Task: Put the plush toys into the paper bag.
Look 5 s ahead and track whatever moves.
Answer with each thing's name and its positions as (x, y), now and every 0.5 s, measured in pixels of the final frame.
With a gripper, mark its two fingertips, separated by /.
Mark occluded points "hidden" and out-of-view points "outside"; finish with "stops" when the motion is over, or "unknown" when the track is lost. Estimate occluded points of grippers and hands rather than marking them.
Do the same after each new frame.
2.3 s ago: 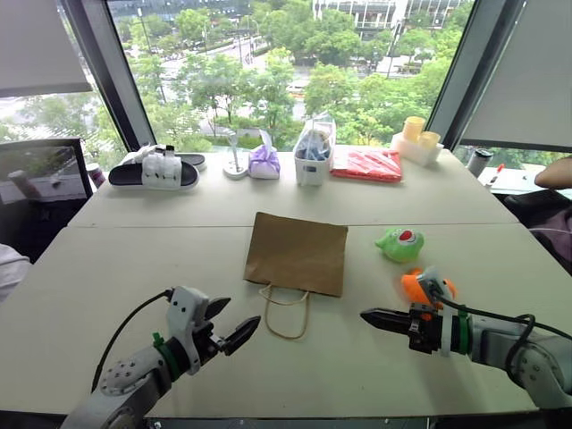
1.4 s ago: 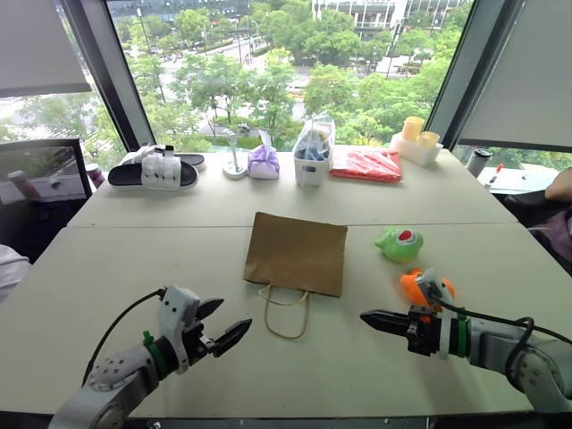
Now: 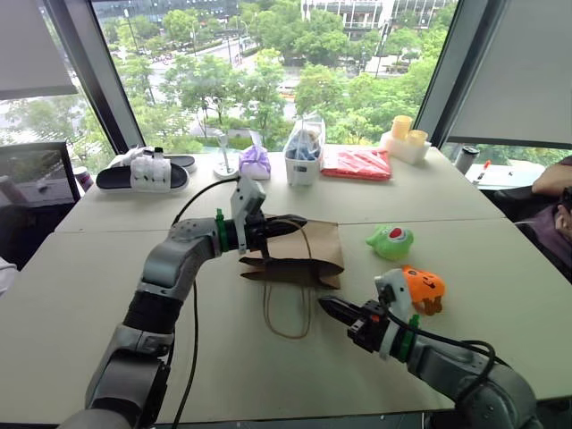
brown paper bag: (291, 255) (300, 256) (298, 256) (296, 254) (298, 254) (300, 254) (300, 250) stops
orange plush toy: (420, 288) (416, 286) (413, 285) (412, 285) (413, 285) (414, 285) (395, 275) (347, 265) (312, 257) (297, 253) (290, 256)
left gripper: (304, 219)/(307, 222) (316, 213)/(320, 216) (333, 196)/(337, 199) (339, 189)/(343, 191) (334, 192)/(338, 195) (329, 195)/(333, 198) (324, 189)/(328, 192) (325, 178)/(329, 180) (324, 173)/(329, 175) stops
right gripper: (318, 300)/(321, 298) (297, 279)/(300, 277) (289, 269)/(293, 267) (310, 270)/(319, 265) (346, 278)/(364, 270) (382, 286)/(409, 274) (380, 278)/(390, 271) (337, 272)/(344, 265) (303, 265)/(313, 257) (315, 249)/(330, 240) (355, 230)/(378, 223)

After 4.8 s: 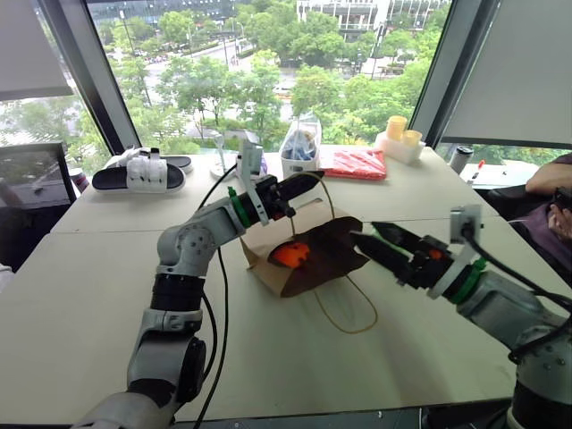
brown paper bag: (304, 248) (303, 249) (307, 248) (303, 245) (299, 244) (297, 243) (297, 244) (299, 245) (307, 246) (320, 248) (314, 251)
orange plush toy: (291, 255) (290, 256) (295, 256) (295, 250) (297, 248) (294, 249) (292, 250) (295, 250) (305, 253) (322, 257) hidden
green plush toy: (385, 240) (384, 240) (391, 238) (364, 239) (327, 237) (317, 238) (312, 245) (315, 245) (325, 243) (341, 238) (331, 238)
left gripper: (321, 171)/(325, 173) (324, 176)/(328, 178) (322, 178)/(326, 180) (325, 158)/(330, 160) (324, 147)/(328, 149) (313, 140)/(317, 142) (304, 140)/(308, 142) (307, 141)/(311, 143) (305, 145)/(309, 147) (296, 152)/(300, 154) (285, 164)/(288, 166)
right gripper: (349, 233)/(371, 223) (363, 228)/(386, 224) (375, 233)/(386, 228) (355, 239)/(363, 233) (314, 239)/(324, 230) (329, 230)/(349, 219) (361, 228)/(388, 220) (361, 269)/(371, 266) (373, 259)/(377, 258) (386, 211)/(389, 209) (375, 217)/(377, 215)

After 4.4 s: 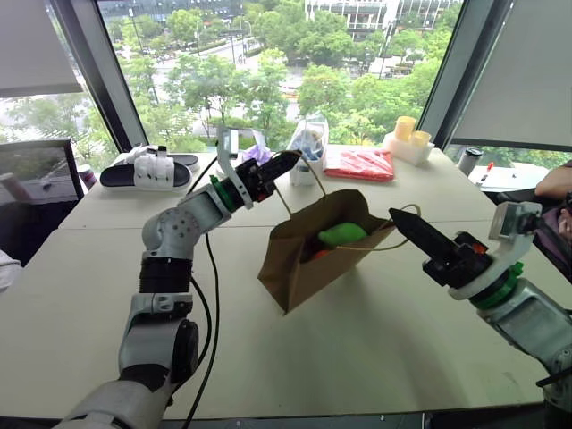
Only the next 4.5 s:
brown paper bag: (321, 248) (315, 250) (309, 252) (307, 253) (305, 254) (306, 254) (314, 248) (331, 243) (346, 253) (346, 253)
green plush toy: (343, 239) (333, 238) (322, 237) (319, 236) (318, 235) hidden hidden hidden hidden hidden
left gripper: (299, 150)/(302, 152) (287, 162)/(291, 164) (276, 173)/(279, 176) (269, 198)/(277, 206) (265, 233)/(281, 253) (273, 243)/(294, 272) (284, 243)/(291, 248) (294, 233)/(300, 240) (304, 233)/(314, 251) (261, 233)/(270, 257)
right gripper: (389, 210)/(391, 208) (377, 216)/(380, 214) (365, 221)/(368, 220) (339, 240)/(342, 238) (308, 260)/(312, 258) (291, 269)/(295, 266) (304, 293)/(308, 290) (319, 321)/(323, 319) (326, 333)/(330, 332) (330, 314)/(334, 311)

